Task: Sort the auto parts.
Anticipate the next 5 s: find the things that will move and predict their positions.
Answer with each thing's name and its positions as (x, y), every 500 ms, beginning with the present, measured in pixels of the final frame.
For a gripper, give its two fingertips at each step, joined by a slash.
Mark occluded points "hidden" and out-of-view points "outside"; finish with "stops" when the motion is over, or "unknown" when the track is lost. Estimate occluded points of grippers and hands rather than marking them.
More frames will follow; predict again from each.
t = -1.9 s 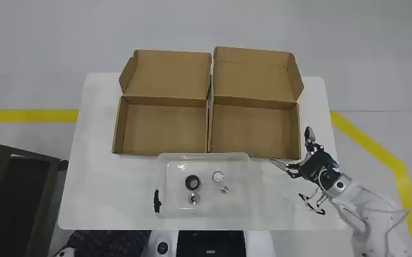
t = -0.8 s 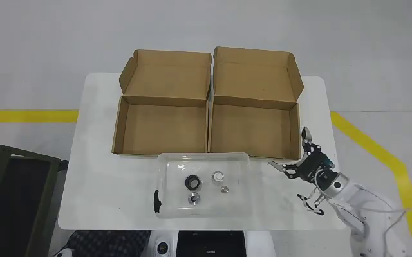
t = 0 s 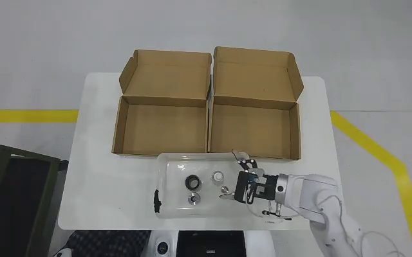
white plastic bottle: (218, 177) (218, 177) (218, 177) (218, 177) (215, 177) (212, 177) (209, 177) (227, 158) (245, 139) (240, 130) (236, 121)
robot gripper: (219, 197)/(232, 150) (212, 200)/(221, 154) (212, 200)/(218, 156) (211, 192)/(214, 163) (209, 187)/(211, 167) (207, 186)/(209, 166) (205, 185)/(207, 166) (221, 166)/(226, 146) (237, 147)/(245, 127) (233, 136)/(242, 119) (229, 125)/(239, 111)

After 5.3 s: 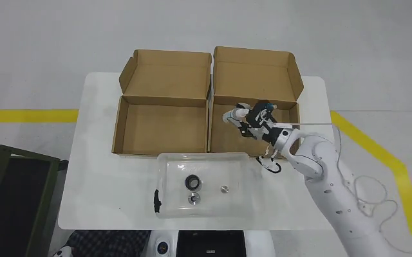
robot gripper: (227, 119)/(237, 106) (223, 125)/(237, 105) (218, 132)/(237, 105) (215, 142)/(237, 107) (218, 169)/(231, 123) (217, 196)/(224, 149) (216, 202)/(222, 158) (215, 204)/(220, 167) (215, 200)/(218, 176) (216, 196)/(216, 184) (215, 189)/(215, 178)

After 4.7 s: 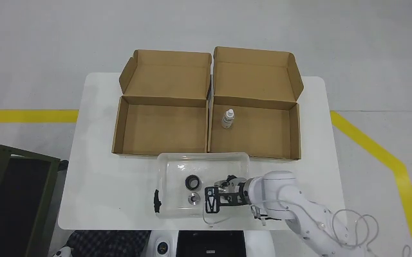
small silver-capped glass bottle: (223, 189) (223, 179) (221, 168) (221, 155) (232, 142) (233, 136) (239, 127) (245, 127) (244, 126) hidden hidden
robot gripper: (215, 195)/(215, 183) (215, 186)/(214, 174) (215, 173)/(216, 162) (214, 160)/(218, 146) (225, 147)/(231, 133) (226, 141)/(232, 127) (232, 131)/(237, 118) (239, 131)/(243, 120) (239, 130)/(244, 120) (238, 132)/(244, 120) (232, 142)/(238, 125)

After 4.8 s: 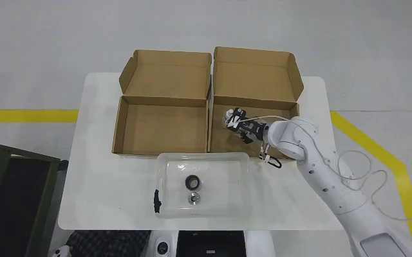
black cylindrical sleeve: (192, 182) (192, 182) (192, 182) (192, 182) (192, 182) (192, 182) (192, 182) (189, 182) (185, 180) (184, 176) (191, 166)
robot gripper: (238, 134)/(244, 120) (224, 155)/(229, 132) (210, 177)/(214, 144) (199, 194)/(200, 155) (194, 196)/(195, 160) (189, 197)/(190, 164) (187, 193)/(188, 165) (184, 190)/(185, 168) (182, 189)/(182, 170) (181, 185)/(180, 165) (185, 178)/(188, 153)

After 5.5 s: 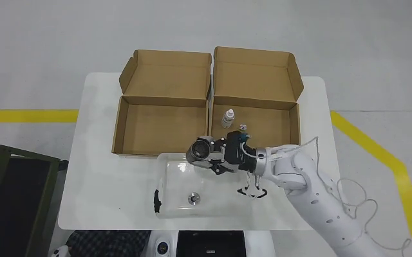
black cylindrical sleeve: (198, 151) (205, 136) (194, 130) (186, 121) stops
robot gripper: (191, 163)/(198, 137) (197, 146)/(206, 123) (185, 139)/(196, 118) (180, 130)/(188, 111) (179, 126)/(188, 110) (180, 126)/(188, 110) (177, 142)/(184, 121) (174, 168)/(177, 139) (170, 195)/(169, 156) (175, 204)/(174, 167) (182, 208)/(181, 175)

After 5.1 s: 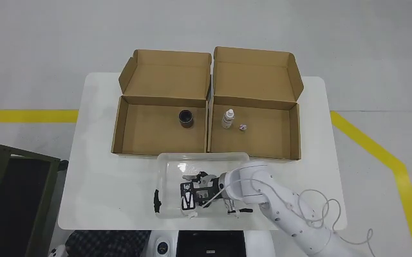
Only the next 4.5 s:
silver metal coupling: (194, 199) hidden hidden hidden hidden (184, 162) (191, 149) (198, 136) (191, 134) (184, 133)
robot gripper: (183, 209)/(183, 177) (184, 207)/(183, 181) (184, 204)/(184, 185) (182, 197)/(183, 181) (178, 183)/(179, 165) (177, 169)/(180, 150) (183, 156)/(188, 137) (189, 143)/(197, 124) (185, 141)/(190, 124) (180, 140)/(184, 123)

